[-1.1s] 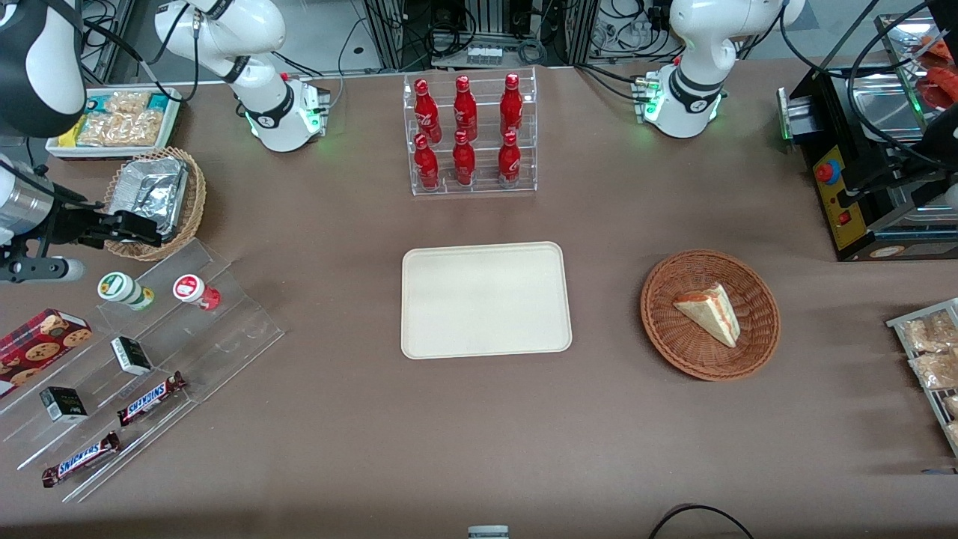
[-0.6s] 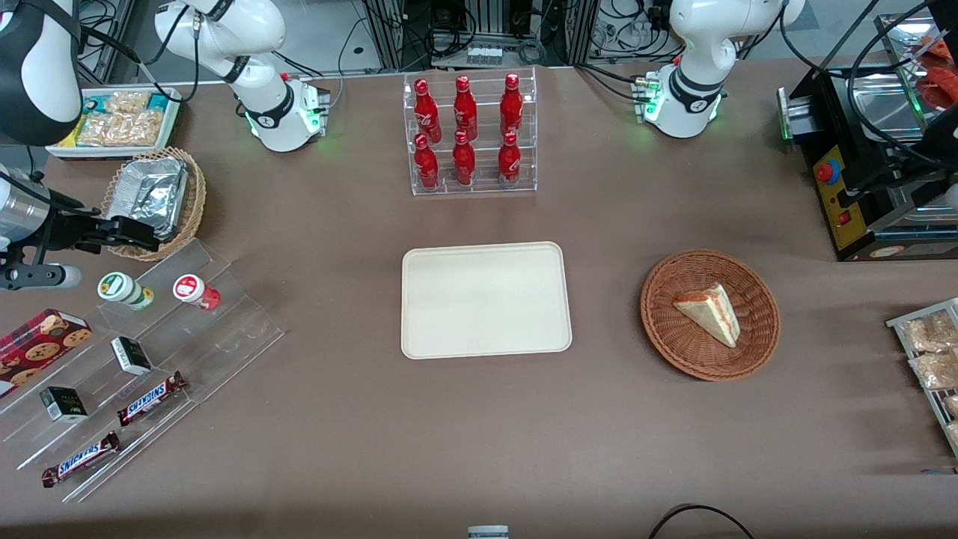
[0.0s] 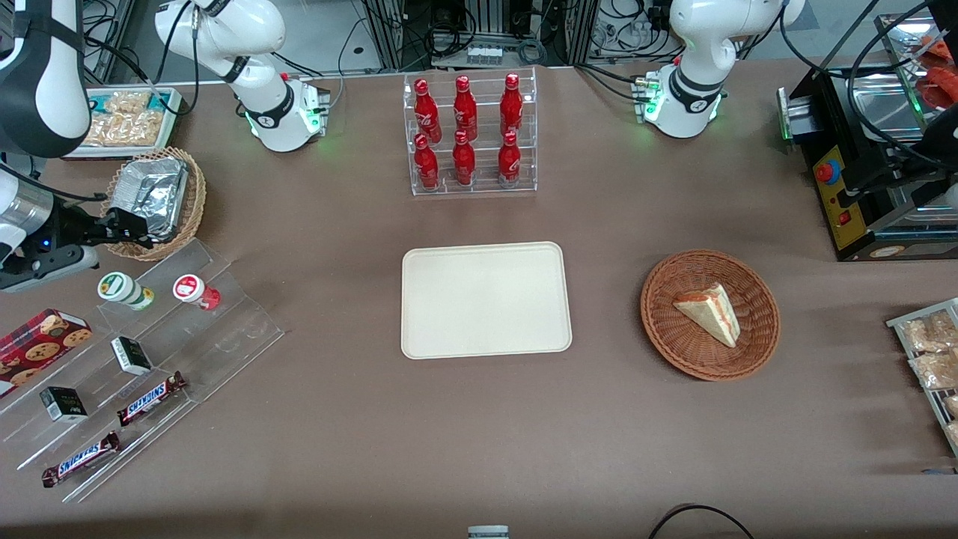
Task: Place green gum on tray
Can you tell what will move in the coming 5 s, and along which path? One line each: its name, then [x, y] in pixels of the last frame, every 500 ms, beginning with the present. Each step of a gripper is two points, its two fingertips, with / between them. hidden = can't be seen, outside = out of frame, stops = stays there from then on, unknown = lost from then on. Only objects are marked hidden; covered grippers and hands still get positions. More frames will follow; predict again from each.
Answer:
green gum container: [126, 290] [126, 290] [126, 290] [126, 290] [126, 290] [125, 291] [151, 296] [218, 299] hidden hidden hidden
gripper: [100, 263]/[150, 246] [80, 281]/[125, 250] [76, 294]/[119, 262] [88, 302]/[129, 271] [99, 306]/[137, 276] [111, 299]/[134, 280] [103, 305]/[129, 285] [181, 304]/[207, 287] [300, 302]/[326, 290] [387, 300]/[413, 293] [443, 292]/[468, 289]

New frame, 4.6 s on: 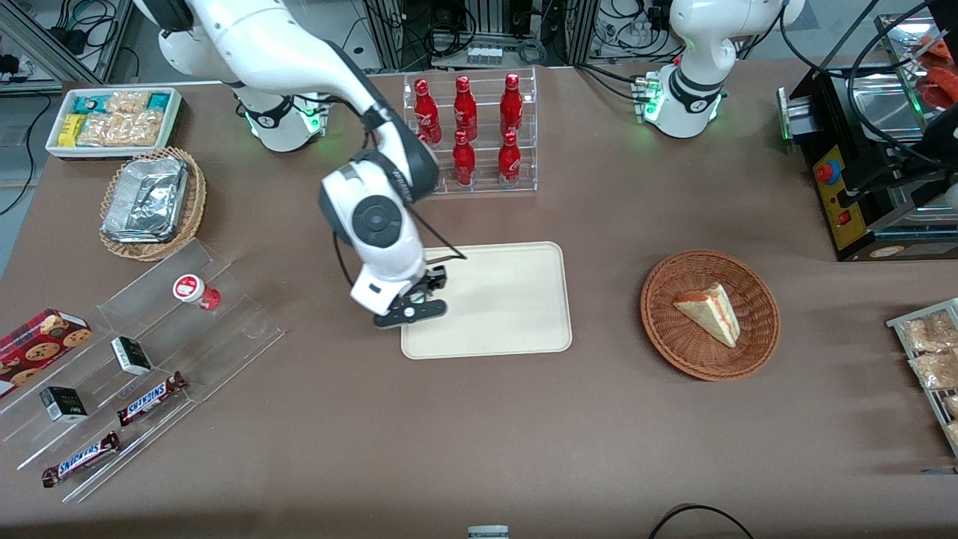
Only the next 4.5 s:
gripper: [404, 298]/[430, 293] [453, 289]/[477, 287] [466, 290]/[490, 288] [460, 294]/[494, 290] [459, 295]/[497, 291] [455, 300]/[494, 293] [421, 295]/[464, 285] [349, 305]/[394, 290] [253, 324]/[301, 309] [168, 306]/[217, 297]

